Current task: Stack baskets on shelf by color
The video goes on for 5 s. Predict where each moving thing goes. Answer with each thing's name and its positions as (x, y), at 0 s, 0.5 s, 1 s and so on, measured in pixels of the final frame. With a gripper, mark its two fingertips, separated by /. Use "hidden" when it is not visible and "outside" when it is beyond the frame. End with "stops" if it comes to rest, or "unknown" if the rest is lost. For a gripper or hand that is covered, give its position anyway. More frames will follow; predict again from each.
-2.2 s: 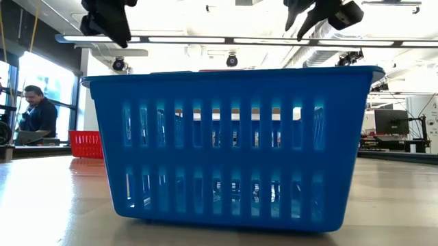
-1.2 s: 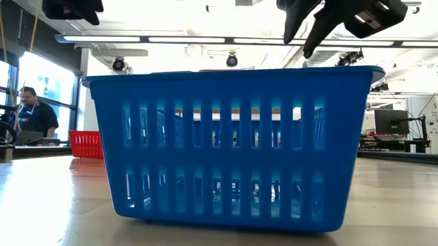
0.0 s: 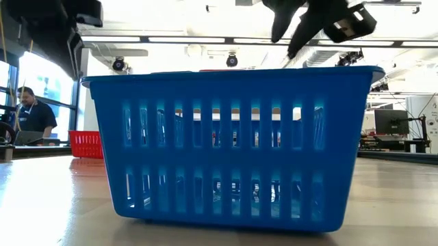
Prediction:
red plastic basket: (93, 144) (93, 144) (93, 144) (93, 144) (93, 144) (93, 144) (90, 141) (86, 135) (88, 115) (98, 77) (119, 53)
robot's left gripper: (75, 80)/(72, 78) (82, 100)/(78, 99) (96, 107)/(93, 108) (97, 122)/(92, 122) (96, 132)/(92, 133) (93, 140)/(89, 142) (91, 141)/(90, 142) (80, 138)/(80, 138) (78, 106)/(78, 106) (84, 68)/(84, 68) (115, 36)/(115, 36)
robot's right gripper: (276, 43)/(287, 53) (257, 59)/(268, 67) (249, 50)/(258, 57) (256, 29)/(262, 36) (266, 22)/(272, 29) (272, 27)/(277, 33) stops

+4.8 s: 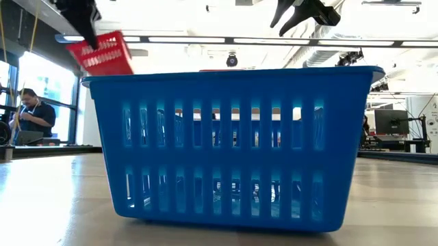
red plastic basket: (103, 57) (144, 45) (185, 33) (213, 35) (218, 52) (217, 55) (215, 54) (217, 66) (219, 79) stops
robot's left gripper: (96, 50)/(96, 50) (139, 21)/(139, 21) (185, 14)/(185, 14) (209, 35)/(209, 35) (214, 54)/(214, 54) (212, 54)/(212, 54) (211, 52)/(211, 53) (211, 52)/(211, 53) (207, 37)/(207, 36) (198, 40)/(197, 35) (208, 63)/(209, 61)
robot's right gripper: (272, 28)/(278, 34) (264, 23)/(270, 29) (245, 7)/(250, 14) (269, 23)/(275, 29) (275, 28)/(281, 33) (276, 29)/(283, 34) (276, 29)/(283, 34) (276, 29)/(282, 33) (276, 28)/(282, 33) (279, 32)/(284, 37) (282, 33)/(286, 38)

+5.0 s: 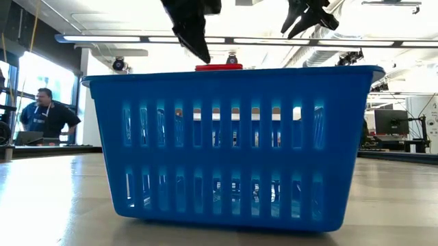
robot's left gripper: (208, 63)/(209, 61) (217, 76)/(218, 75) (224, 79)/(226, 78) (209, 70)/(209, 69) (184, 45)/(182, 44) (164, 61)/(161, 62) (168, 74)/(165, 76) (164, 80)/(162, 81) stops

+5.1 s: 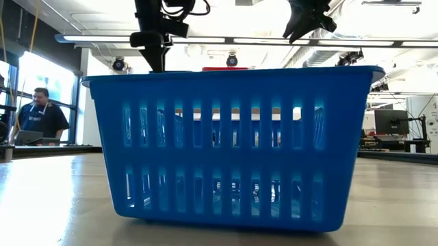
blue plastic basket: (232, 146) (232, 146) (232, 146) (232, 146) (232, 146) (232, 146) (232, 146) (232, 146) (275, 141) (236, 63) (215, 38)
robot's left gripper: (162, 77)/(160, 79) (161, 67)/(159, 68) (154, 40)/(155, 37) (139, 13)/(138, 7) (132, 11)/(130, 4) (131, 10)/(130, 4) (131, 10)/(130, 4) (131, 10)/(130, 4) (131, 10)/(130, 4) (131, 11)/(130, 4) (131, 17)/(135, 6)
robot's right gripper: (284, 38)/(288, 42) (284, 38)/(288, 42) (282, 31)/(286, 36) (294, 5)/(300, 14) outside/(323, 10) (309, 17)/(334, 34) (294, 68)/(325, 85) (287, 116)/(320, 130) (295, 144)/(298, 145) (243, 86)/(243, 86) (219, 32)/(219, 32)

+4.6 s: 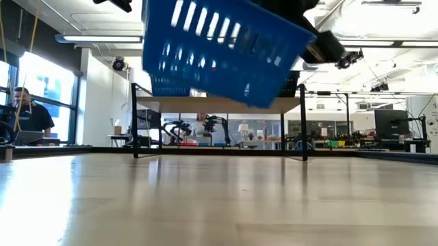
blue plastic basket: (223, 44) (213, 36) (207, 32) (208, 34) (208, 36) (206, 38) (202, 38) (200, 31) (191, 28) (183, 28) (179, 37)
robot's left gripper: (131, 11)/(131, 4) (135, 16)/(141, 4) (151, 6)/outside (167, 9)/outside (178, 23)/(189, 12) (180, 31)/(189, 24) (184, 30)/(184, 29) (183, 28)/(183, 27) (183, 18)/(183, 18) (165, 26)/(165, 26) (163, 34)/(163, 34)
robot's right gripper: (236, 72)/(236, 72) (219, 28)/(219, 28) (228, 29)/(228, 29) (232, 37)/(232, 37) (230, 36)/(230, 36) (228, 35)/(228, 35) (224, 29)/(224, 29) (226, 9)/(235, 17) outside (262, 20)/(269, 25) (267, 30)/(274, 35)

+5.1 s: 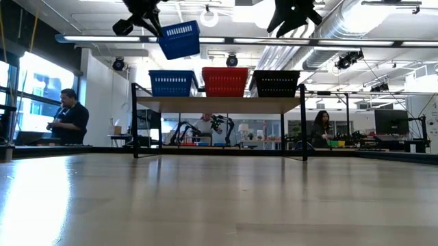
blue plastic basket: (179, 40) (168, 60) (170, 69) (171, 72) (172, 78) stops
robot's left gripper: (163, 38)/(163, 38) (152, 53)/(152, 53) (156, 62)/(156, 62) (157, 66)/(157, 66) (157, 70)/(159, 69) (158, 71)/(163, 68) (157, 63)/(162, 60) (160, 34)/(164, 29) (146, 14)/(148, 8) (125, 13)/(123, 5) (110, 15)/(106, 5)
robot's right gripper: (268, 32)/(275, 36) (270, 35)/(278, 39) (273, 38)/(280, 41) (273, 38)/(280, 41) (274, 38)/(281, 41) (276, 40)/(283, 43) (278, 42)/(285, 44) (276, 38)/(283, 42) (262, 18)/(270, 25) outside/(256, 5) outside/(261, 2)

